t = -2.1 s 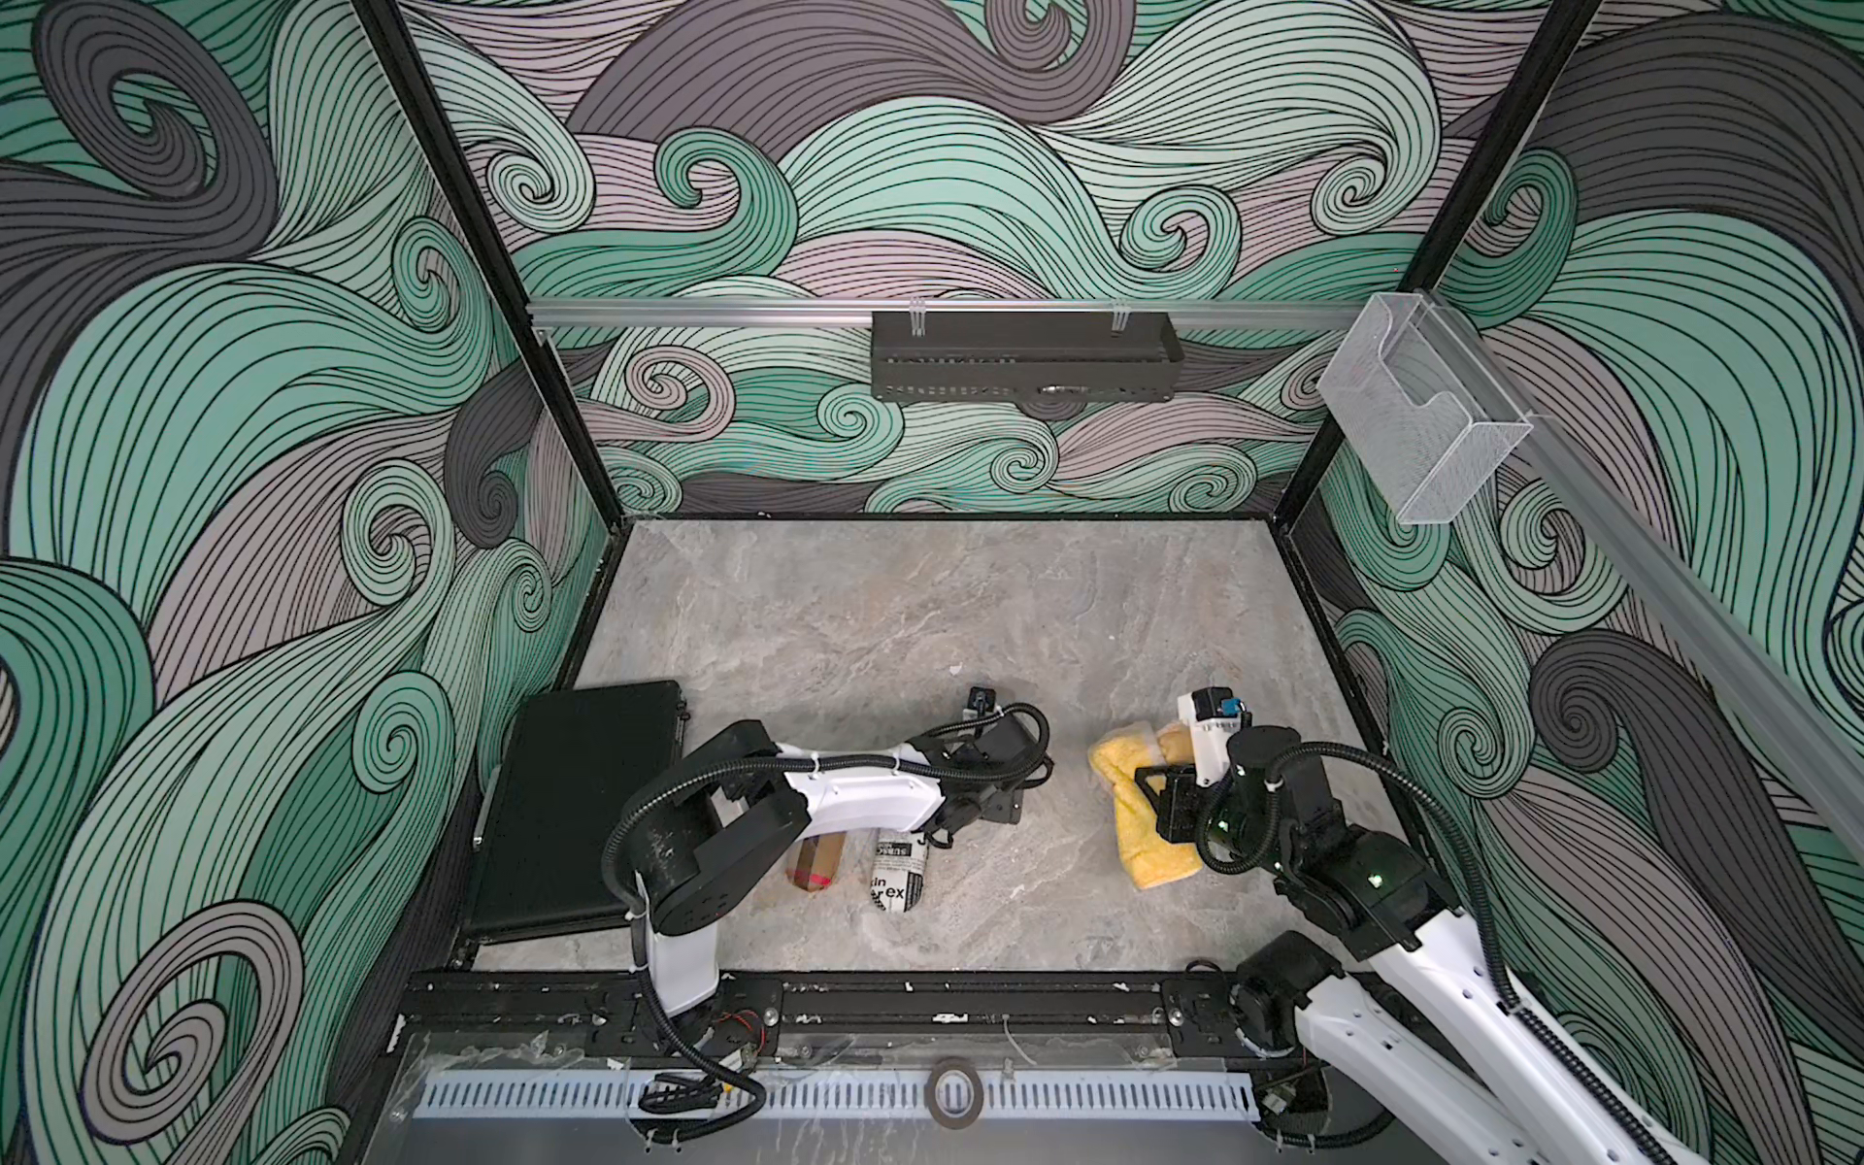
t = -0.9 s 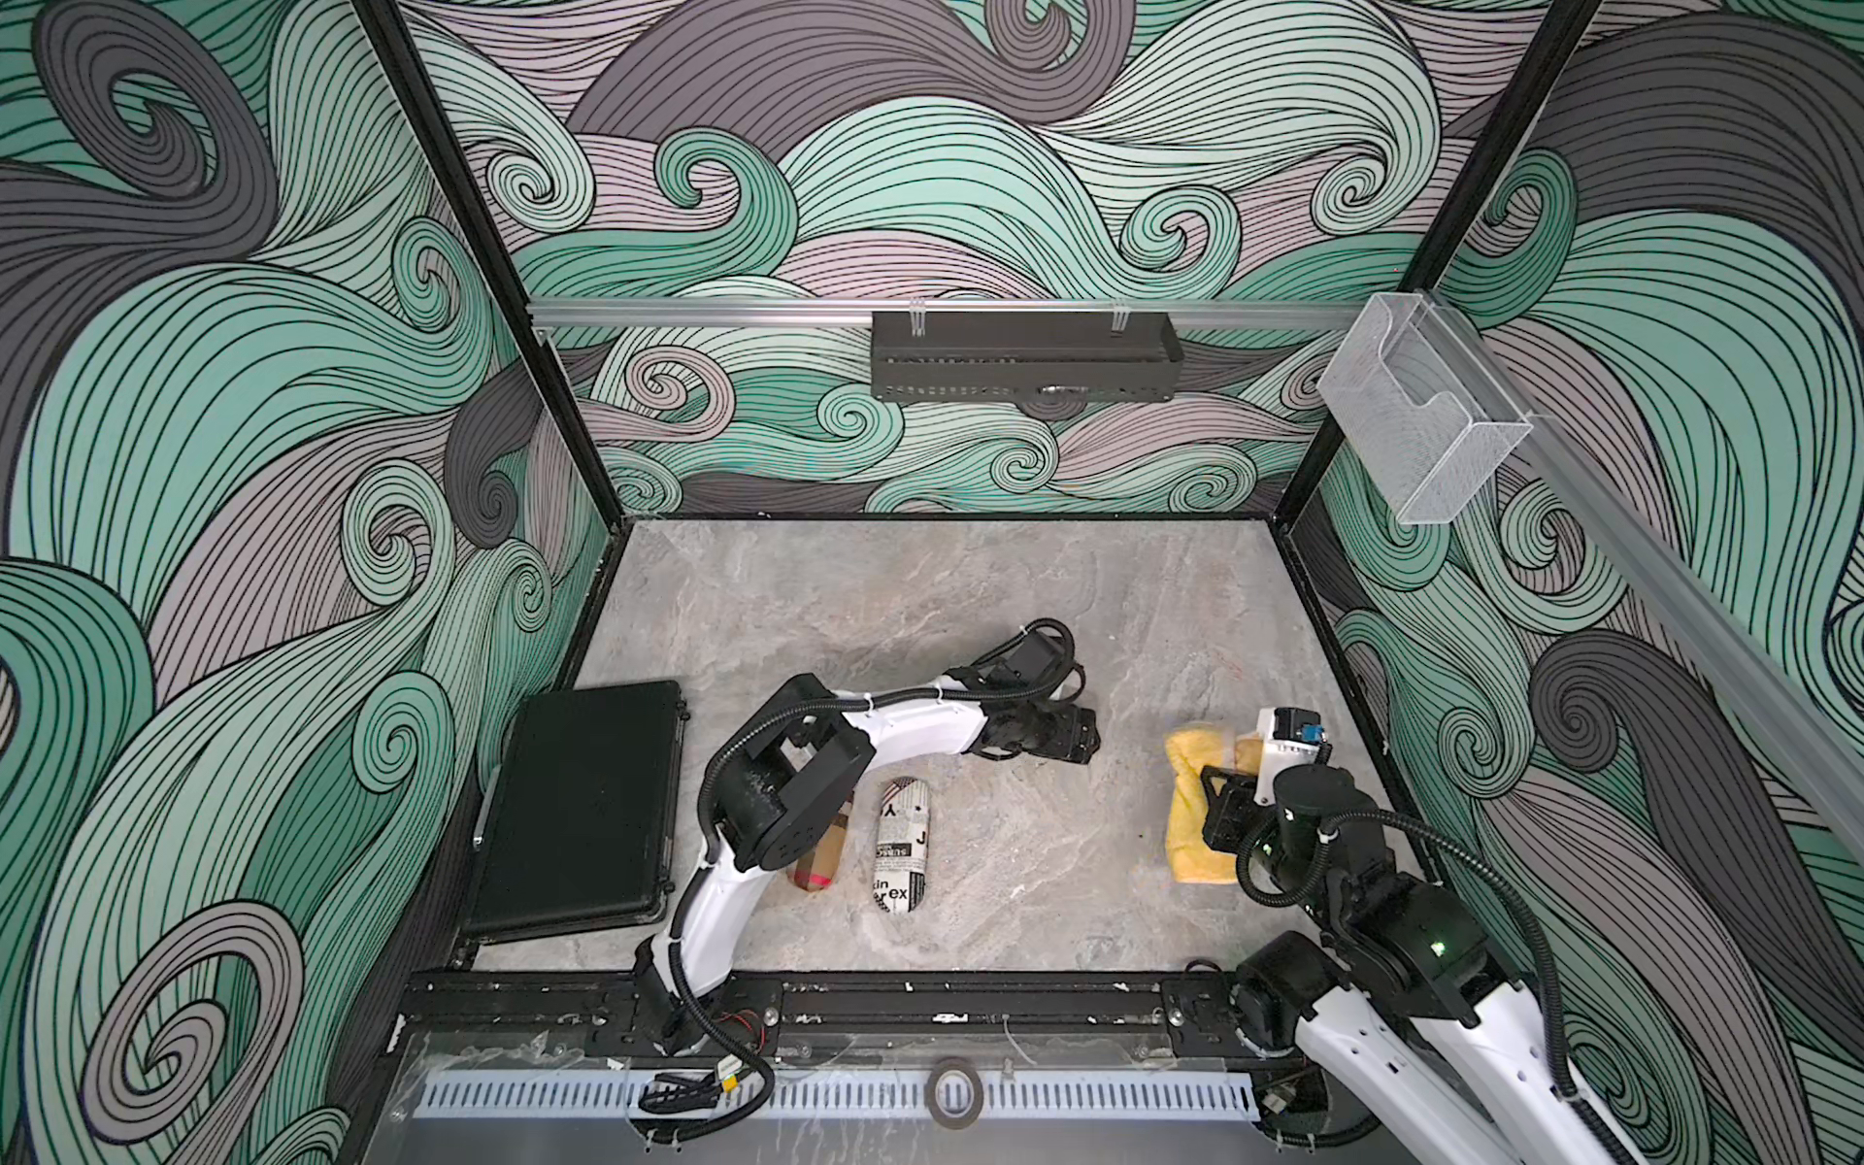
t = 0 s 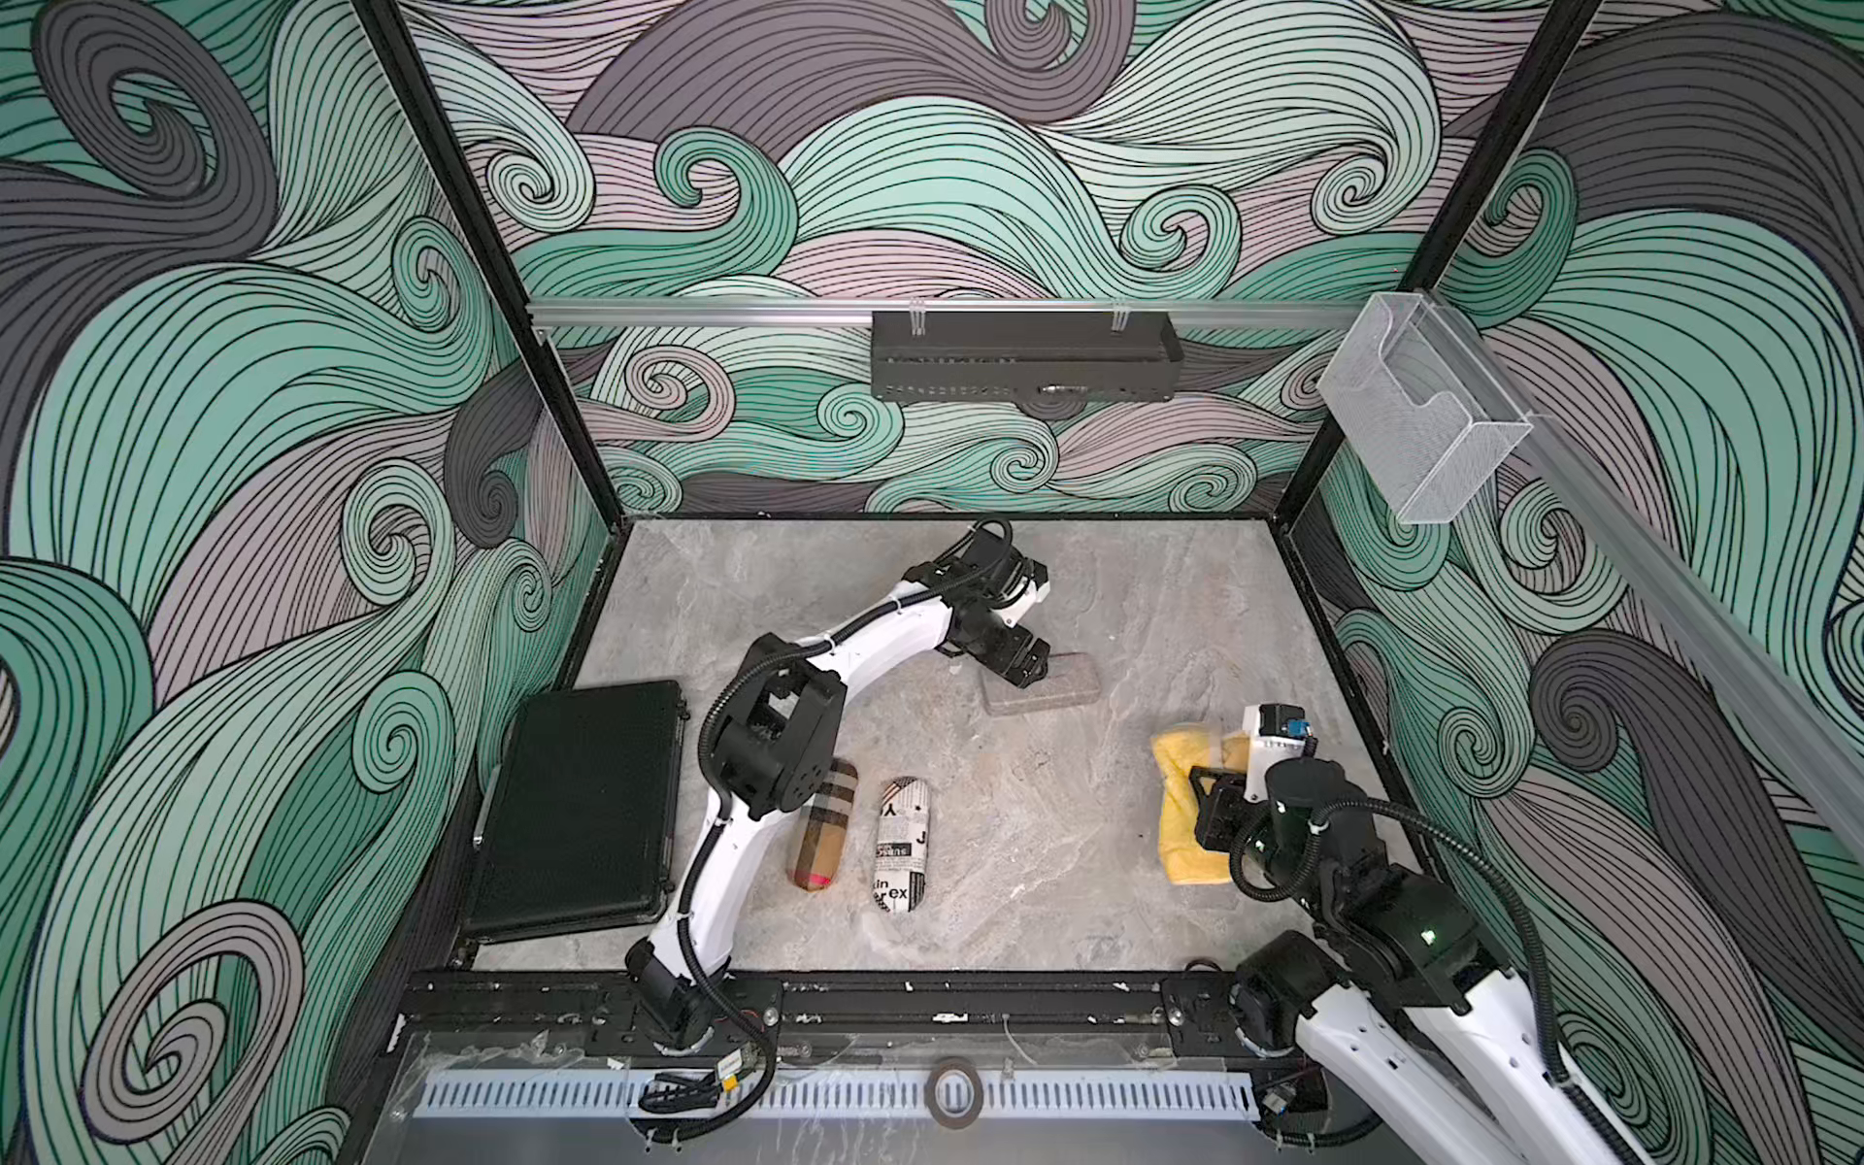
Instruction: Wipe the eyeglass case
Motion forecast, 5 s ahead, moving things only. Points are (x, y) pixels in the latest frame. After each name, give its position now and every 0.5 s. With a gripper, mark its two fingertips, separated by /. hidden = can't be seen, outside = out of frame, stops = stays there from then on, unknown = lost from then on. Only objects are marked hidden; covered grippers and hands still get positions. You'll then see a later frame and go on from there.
grey eyeglass case: (1040, 684) (1043, 684) (1041, 686) (1028, 696) (1009, 738) (1008, 788) (1008, 800) (1009, 809) (1011, 810) (1012, 801) (1016, 788)
yellow cloth: (1200, 804) (1191, 804) (1189, 804) (1170, 789) (1115, 758) (1068, 757) (1050, 786) (1047, 803) (1063, 793) (1070, 777) (1064, 768)
robot's left gripper: (997, 646)/(1045, 676) (996, 672)/(1035, 703) (998, 687)/(1031, 721) (979, 707)/(1008, 737) (971, 760)/(1005, 792) (967, 798)/(1001, 831) (962, 810)/(996, 844) (973, 812)/(1007, 848) (973, 811)/(1010, 848) (974, 790)/(1013, 825) (979, 774)/(1020, 805)
robot's right gripper: (1194, 773)/(1206, 774) (1186, 772)/(1197, 773) (1183, 772)/(1194, 773) (1177, 773)/(1188, 774) (1093, 717)/(1102, 715) (1047, 731)/(1055, 728) (1035, 755)/(1043, 751) (1027, 774)/(1035, 771) (1024, 784)/(1032, 780) (1037, 759)/(1045, 756) (1053, 728)/(1061, 726)

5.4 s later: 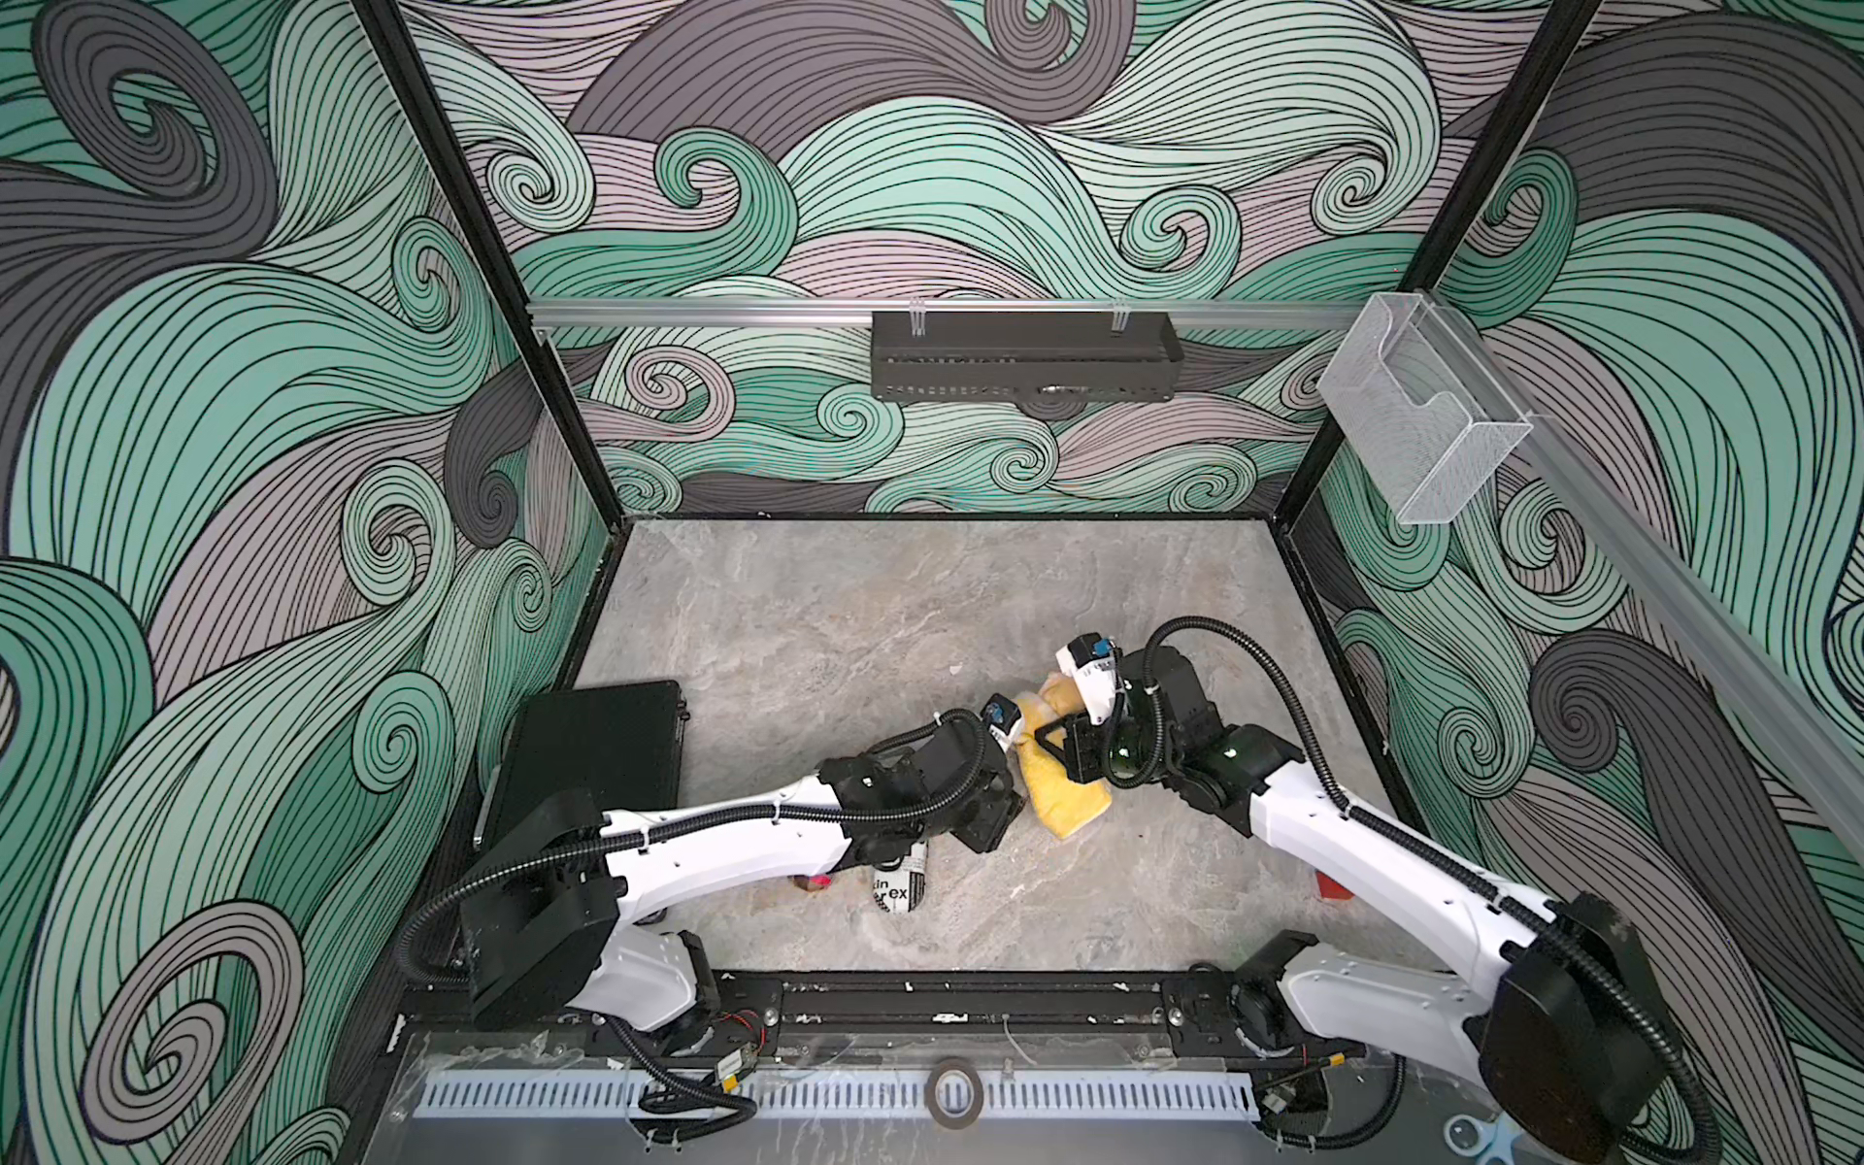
yellow cloth: (1060, 760) (1056, 768) (1052, 776) (1058, 785) (1059, 797) (1051, 808) (1078, 797) (1065, 800) (1083, 799) stops
robot's left gripper: (975, 772)/(1017, 801) (963, 786)/(1002, 815) (963, 791)/(1002, 820) (957, 807)/(995, 835) (961, 820)/(998, 849) (963, 824)/(1000, 856) (959, 822)/(996, 841) (970, 817)/(1003, 822) stops
robot's right gripper: (1040, 735)/(1048, 732) (1036, 747)/(1045, 745) (1035, 753)/(1043, 752) (1037, 761)/(1046, 759) (1053, 767)/(1062, 765) (1033, 786)/(1041, 783) (1073, 766)/(1082, 763) (1040, 778)/(1048, 774) (1060, 772)/(1070, 768) (1072, 774)/(1083, 771) (1033, 797)/(1041, 792)

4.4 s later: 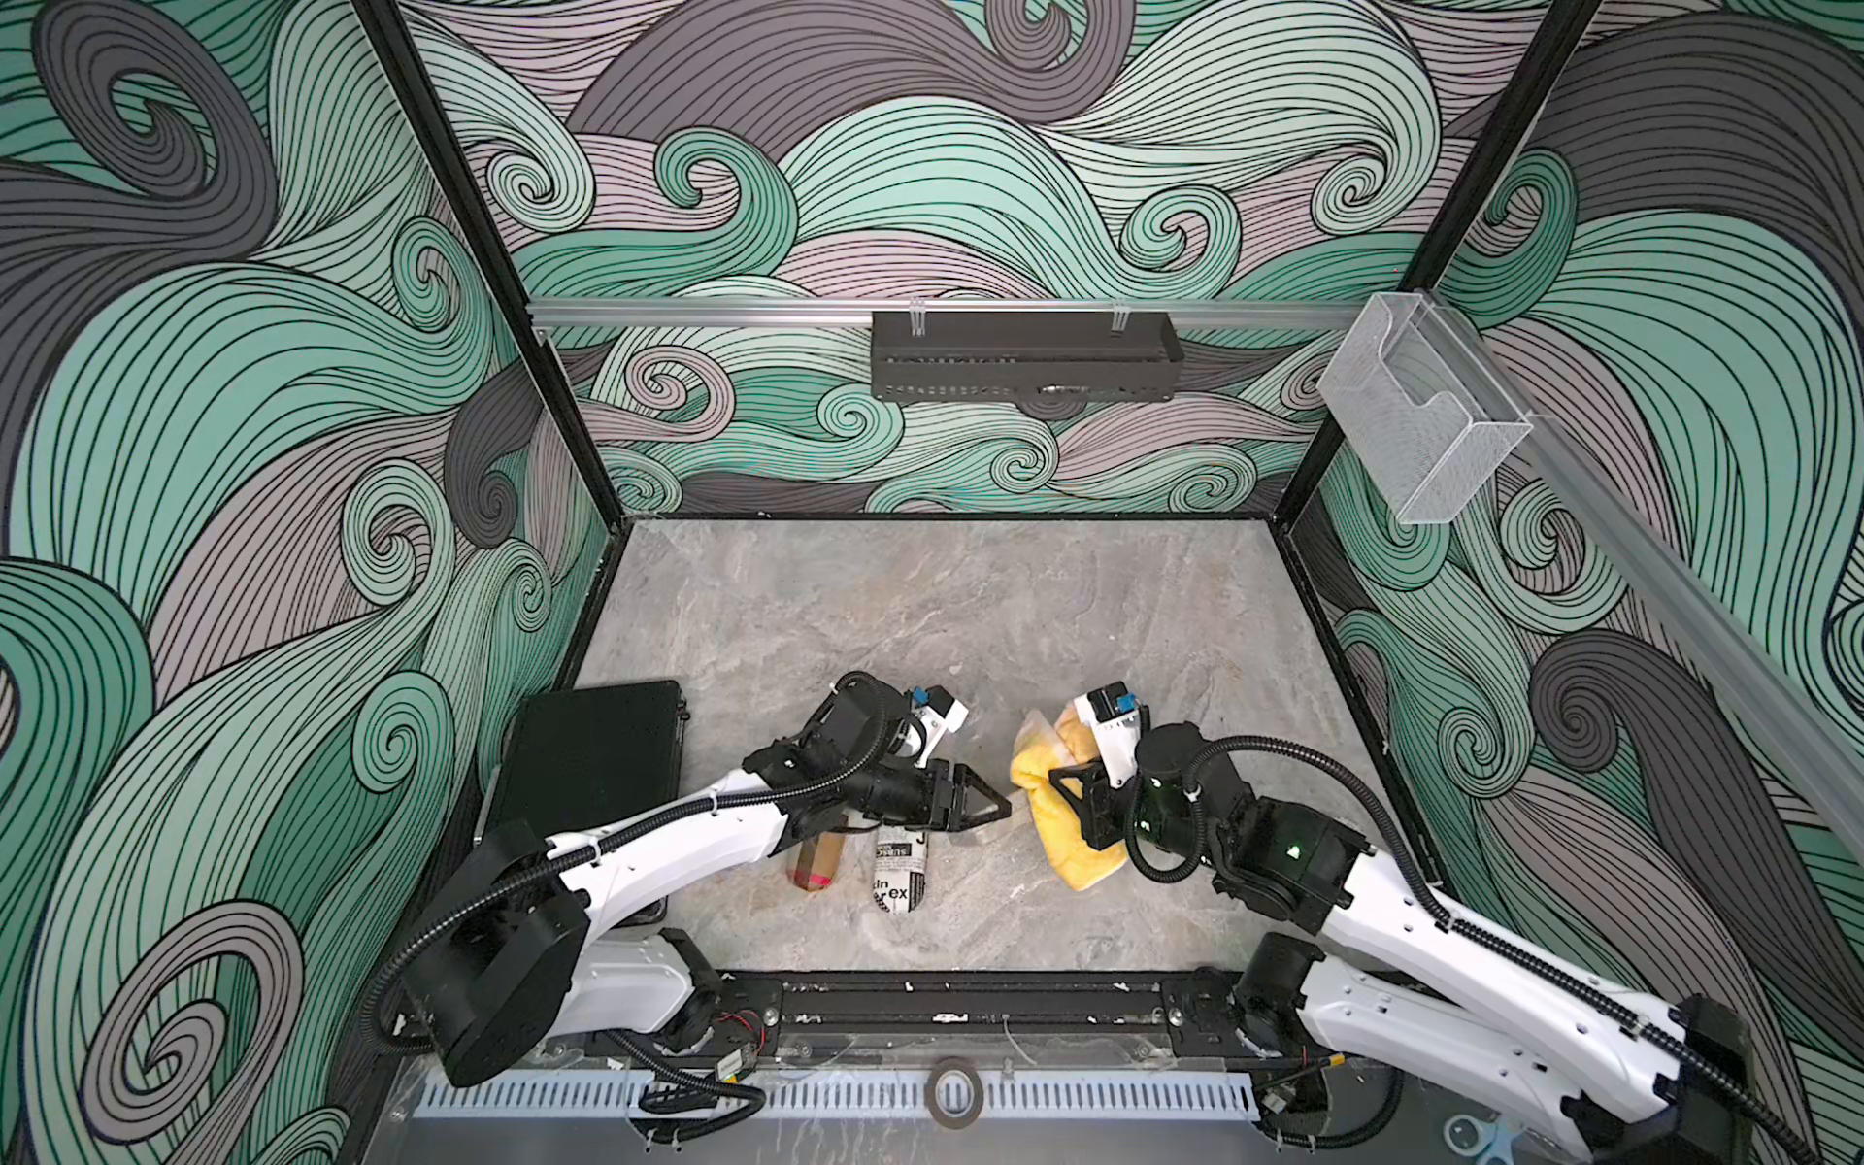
yellow cloth: (1069, 801) (1078, 811) (1075, 806) (1064, 815) (1104, 821) (1064, 852) (1079, 837) (1074, 842) (1100, 817) (1111, 787) (1099, 768)
robot's right gripper: (1054, 775)/(1063, 771) (1038, 797)/(1046, 792) (1061, 789)/(1071, 786) (1038, 786)/(1048, 782) (1082, 797)/(1091, 794) (1031, 819)/(1038, 814) (1037, 805)/(1045, 800) (1066, 787)/(1075, 784) (1062, 789)/(1071, 786) (1098, 739)/(1105, 738) (1071, 717)/(1076, 718)

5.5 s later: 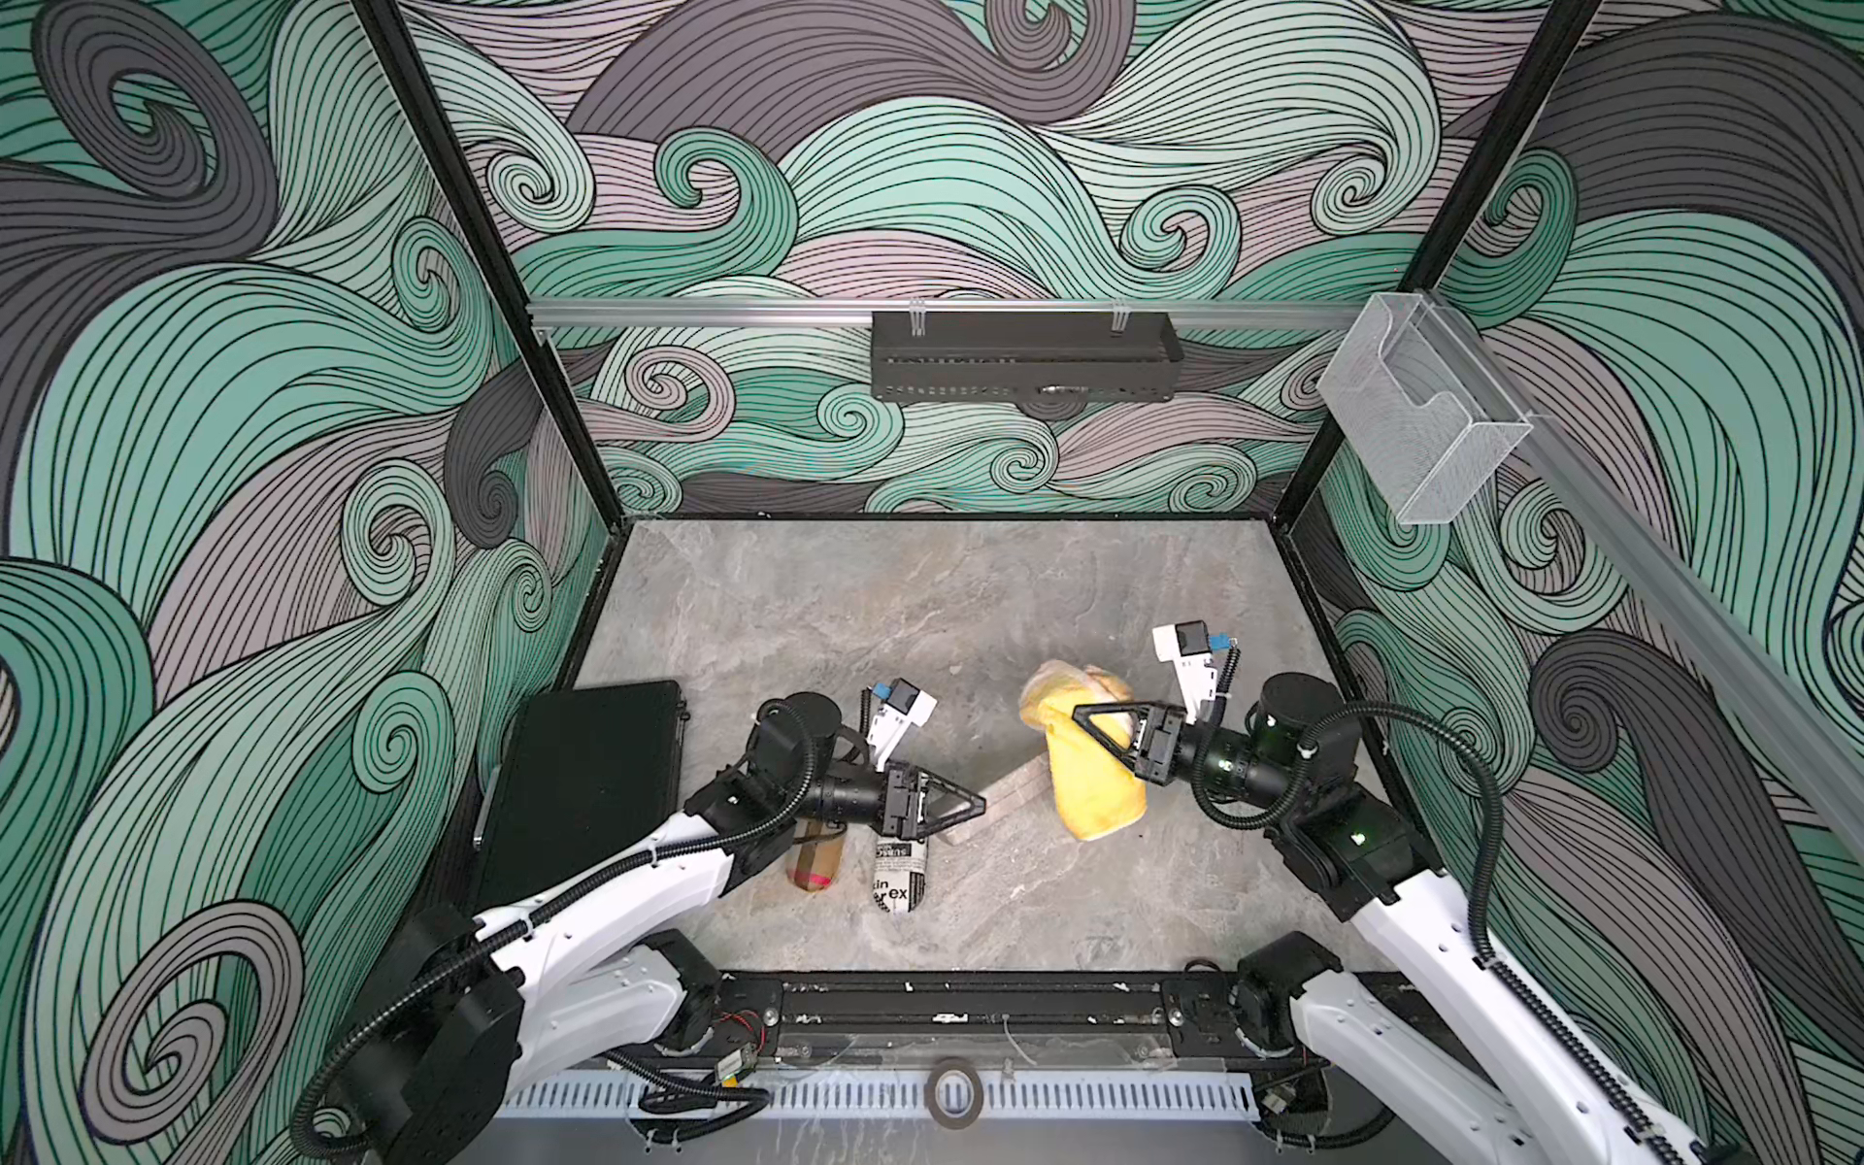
yellow cloth: (1086, 749) (1091, 753) (1096, 758) (1101, 763) (1107, 752) (1113, 741) (1084, 748) (1028, 751) (1054, 766) (1025, 766) (1025, 766)
robot's left gripper: (964, 802)/(981, 809) (964, 801)/(981, 809) (966, 801)/(982, 810) (968, 803)/(983, 813) (968, 810)/(984, 821) (976, 819)/(1010, 852) (968, 805)/(997, 854) (994, 791)/(1015, 845) (991, 798)/(1007, 852) stops
robot's right gripper: (1075, 711)/(1079, 711) (1095, 727)/(1102, 729) (1072, 728)/(1078, 730) (1088, 728)/(1094, 728) (1089, 750)/(1096, 752) (1115, 710)/(1123, 710) (1057, 721)/(1064, 718) (998, 736)/(1004, 733) (1029, 749)/(1037, 746) (1000, 757)/(1007, 754) (997, 757)/(1003, 755)

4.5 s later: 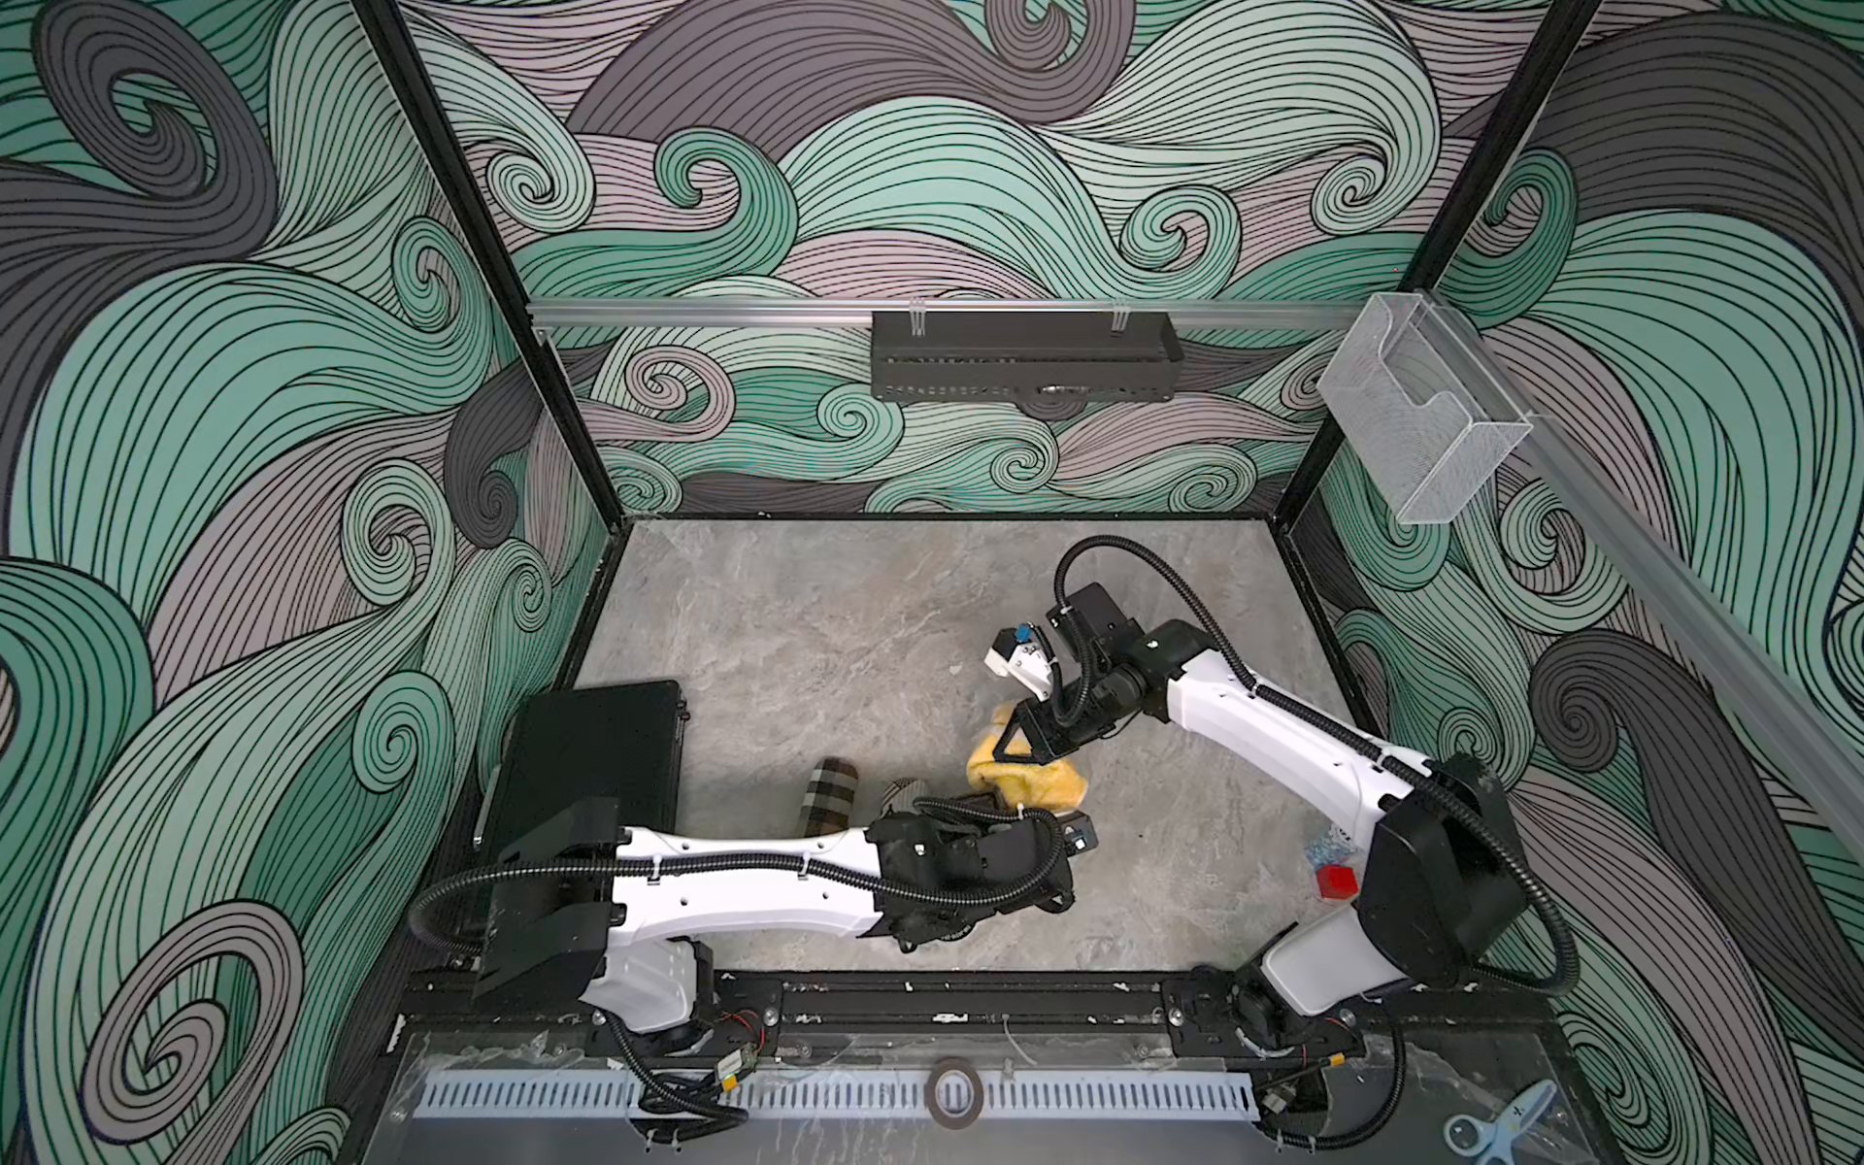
yellow cloth: (1025, 766) (1025, 766) (1042, 768) (1022, 769) (1031, 772) (1037, 772) (1023, 769) (1042, 773) (1083, 782) (1125, 791) (1142, 795)
robot's left gripper: (986, 796)/(1003, 849) (982, 796)/(999, 849) (978, 800)/(996, 852) (977, 799)/(995, 851) (975, 800)/(994, 851) (975, 802)/(994, 854) (974, 797)/(994, 849) (968, 807)/(989, 858) (958, 755)/(995, 793) (931, 708)/(977, 718) (939, 719)/(984, 720)
robot's right gripper: (1000, 757)/(1007, 754) (997, 757)/(1004, 755) (1027, 754)/(1035, 751) (998, 764)/(1005, 762) (1002, 760)/(1009, 757) (1013, 762)/(1021, 759) (984, 766)/(991, 764) (1048, 762)/(1057, 760) (1126, 755)/(1136, 755) stops

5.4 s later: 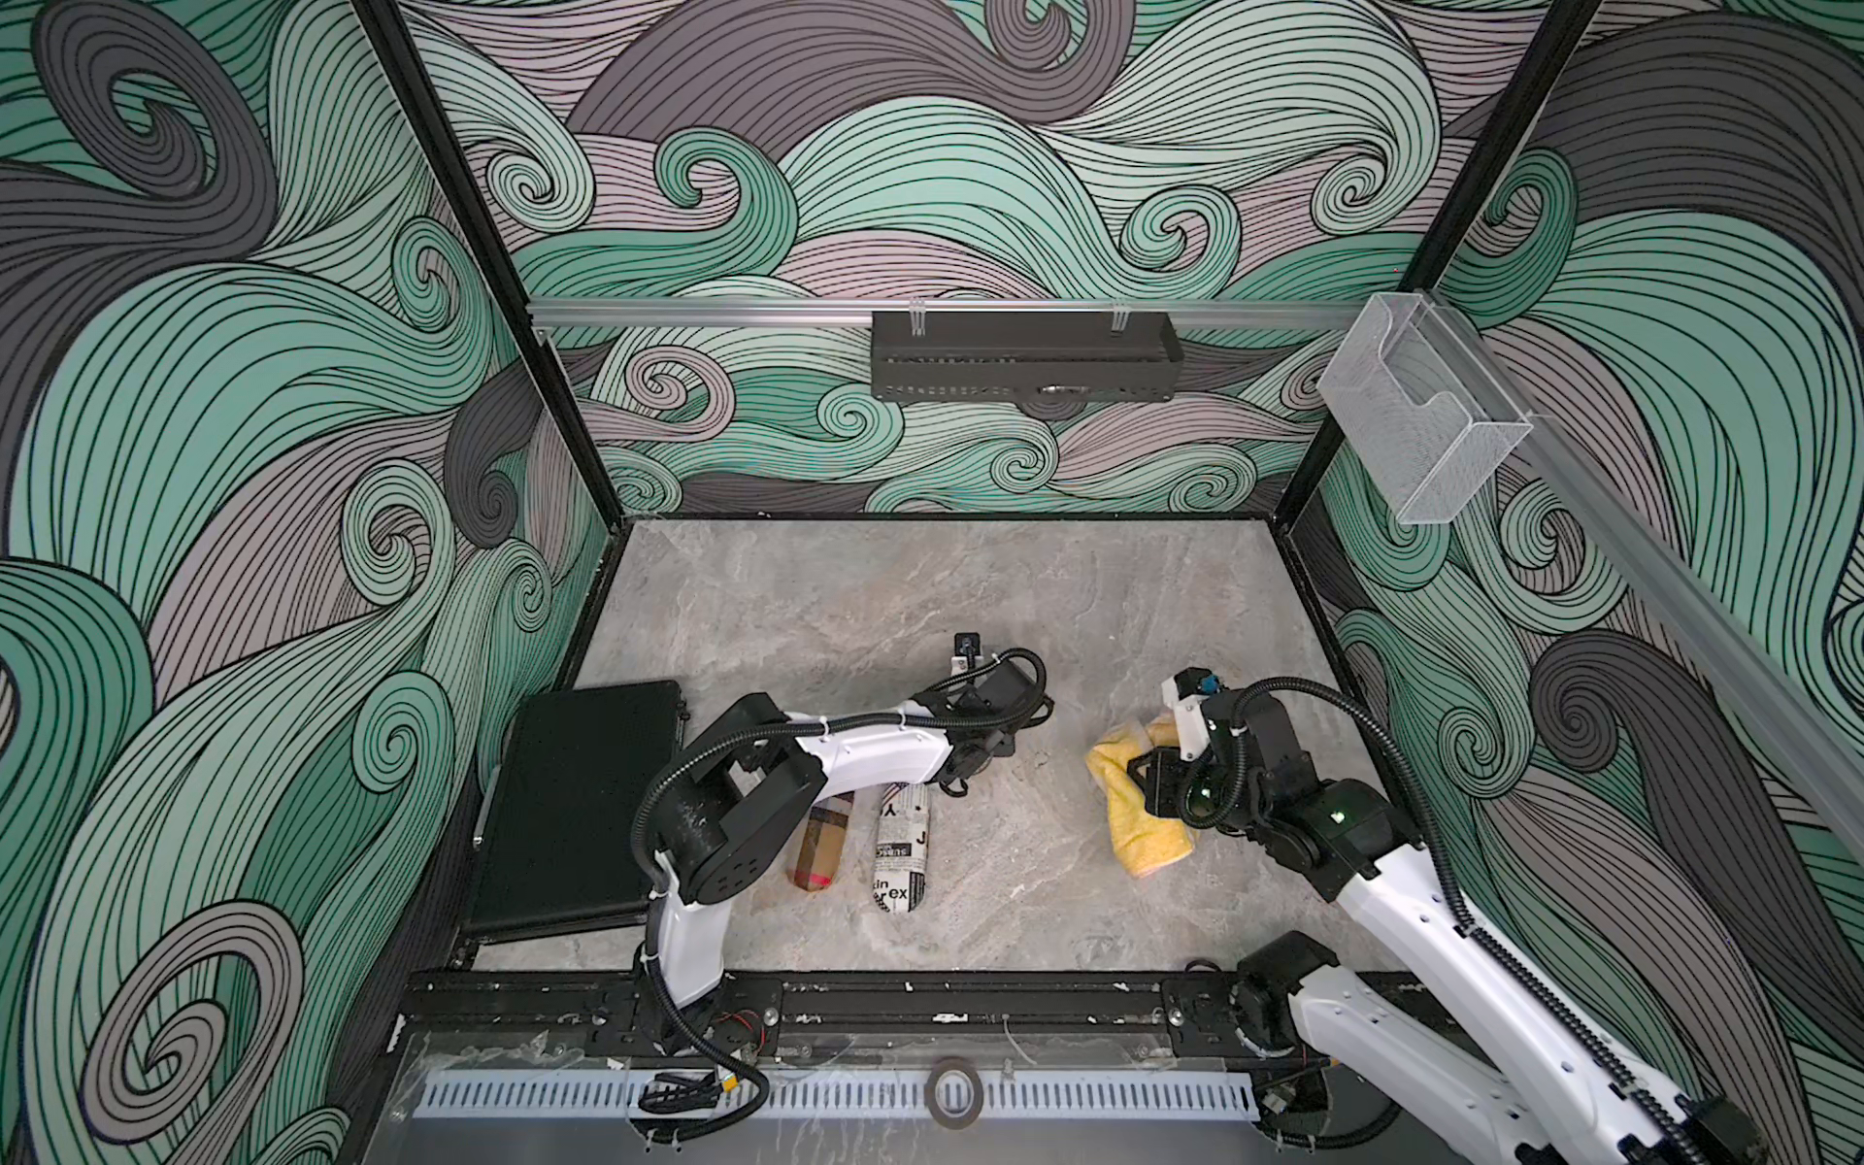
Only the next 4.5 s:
yellow cloth: (1142, 795) (1126, 794) (1111, 793) (1097, 790) stops
robot's left gripper: (952, 719)/(997, 718) (953, 727)/(1008, 726) (919, 742)/(980, 744) (868, 823)/(929, 827) (858, 884)/(921, 887) (871, 884)/(934, 887) (870, 887)/(928, 893) stops
robot's right gripper: (1132, 767)/(1142, 768) (1133, 770)/(1143, 770) (1113, 775)/(1122, 774) (1080, 769)/(1088, 766) stops

